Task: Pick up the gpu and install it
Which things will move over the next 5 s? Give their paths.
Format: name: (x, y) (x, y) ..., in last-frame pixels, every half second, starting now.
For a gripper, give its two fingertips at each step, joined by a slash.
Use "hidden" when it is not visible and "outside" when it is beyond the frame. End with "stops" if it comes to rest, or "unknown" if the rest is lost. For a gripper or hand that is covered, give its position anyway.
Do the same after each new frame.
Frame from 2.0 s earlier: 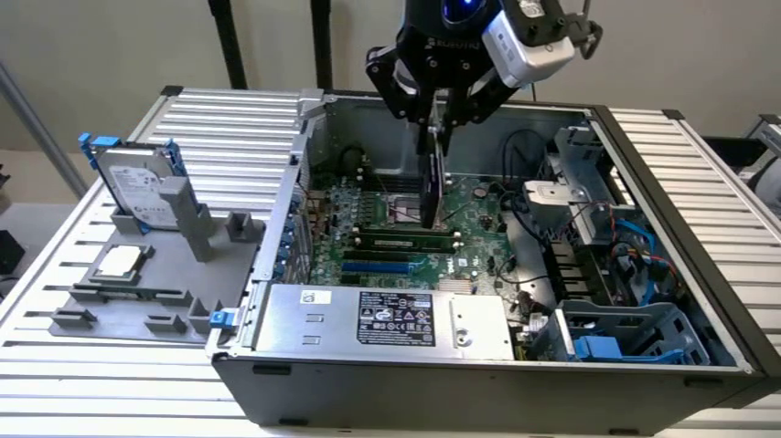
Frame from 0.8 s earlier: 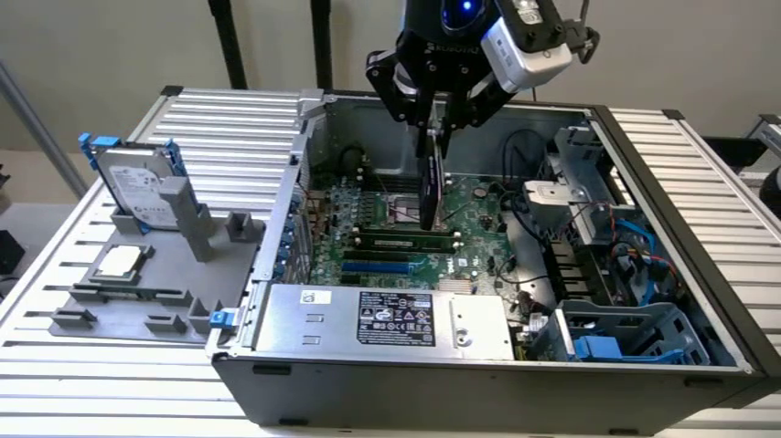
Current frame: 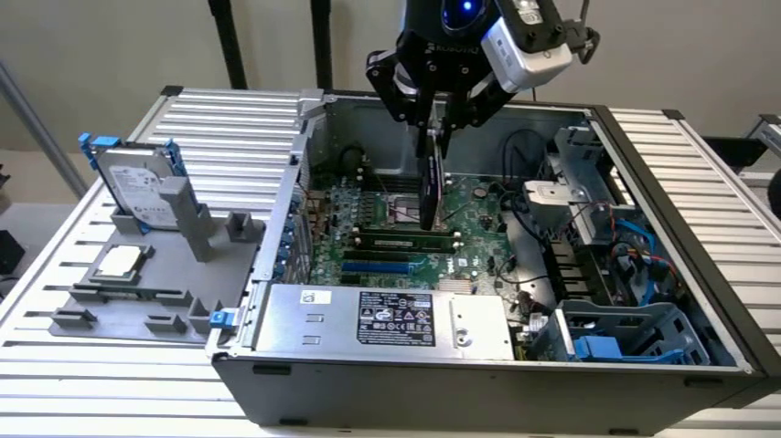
black graphics card: (430, 175) (429, 176) (429, 177) (429, 178) (428, 179) (426, 180) (424, 181) (422, 182) (420, 183) stops
gripper: (437, 154)/(428, 154) (437, 155)/(428, 154) (436, 156)/(427, 156) (435, 158)/(426, 159) (434, 160)/(425, 162) (432, 163)/(424, 164) (431, 165)/(423, 167) (429, 168)/(422, 171) (428, 170)/(421, 174) (427, 173)/(420, 177) (425, 176)/(420, 180)

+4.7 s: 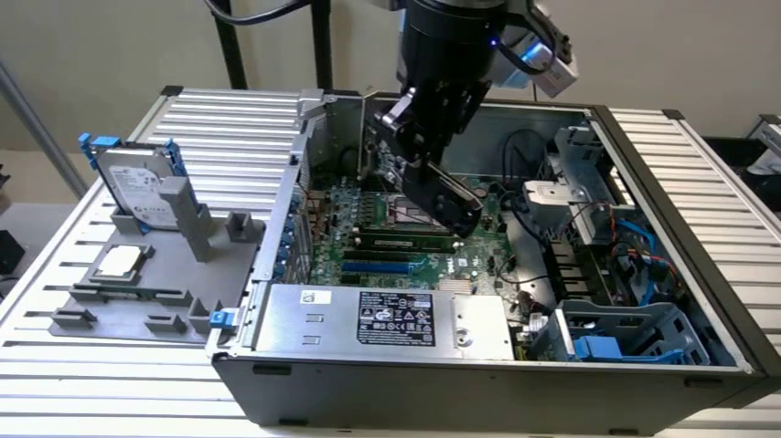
black graphics card: (417, 185) (416, 187) (414, 188) (414, 190) (413, 193) (411, 195) (410, 197) (410, 200) (409, 203) (403, 209) (398, 214)
gripper: (426, 174)/(420, 178) (425, 177)/(419, 181) (424, 180)/(419, 184) (422, 182)/(418, 187) (421, 185)/(418, 190) (420, 188)/(418, 193) (419, 191)/(417, 196) (418, 194)/(417, 200) (417, 198)/(417, 204) (416, 203)/(416, 209) (410, 206)/(411, 212)

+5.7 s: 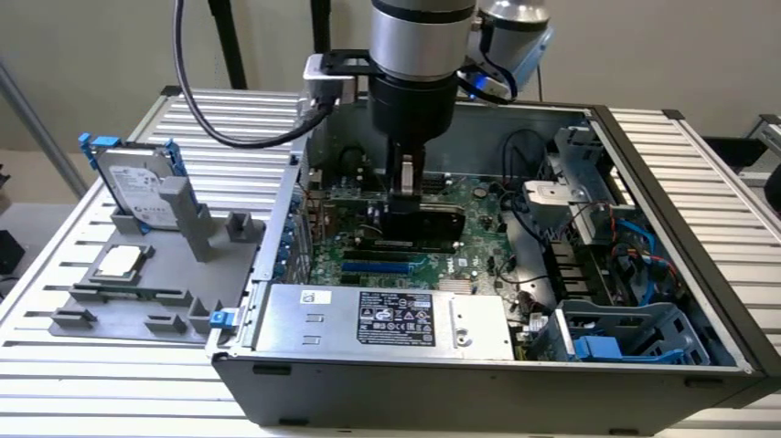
black graphics card: (390, 221) (387, 225) (384, 229) (381, 233) (378, 237) (377, 239) stops
gripper: (398, 215)/(398, 221) (394, 220)/(393, 226) (389, 225)/(389, 231) (385, 230)/(384, 236) (384, 234)/(383, 240) (384, 236)/(383, 242) (384, 234)/(383, 241) (383, 236)/(382, 242) stops

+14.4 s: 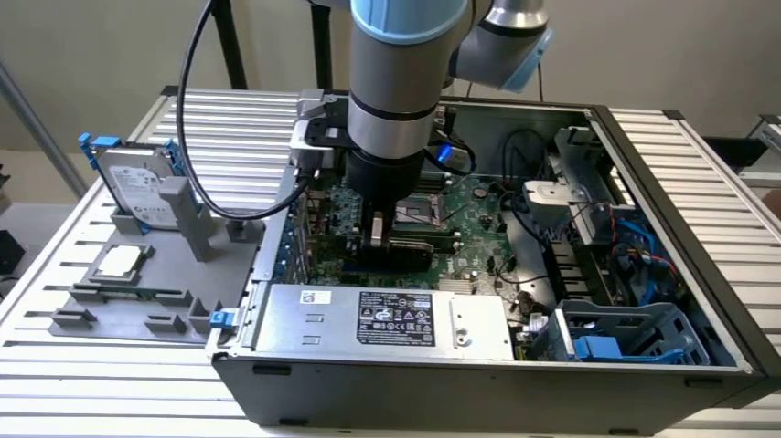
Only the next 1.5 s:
gripper: (373, 249)/(372, 255) (376, 219)/(370, 274) (376, 215)/(370, 270) (377, 202)/(371, 258)

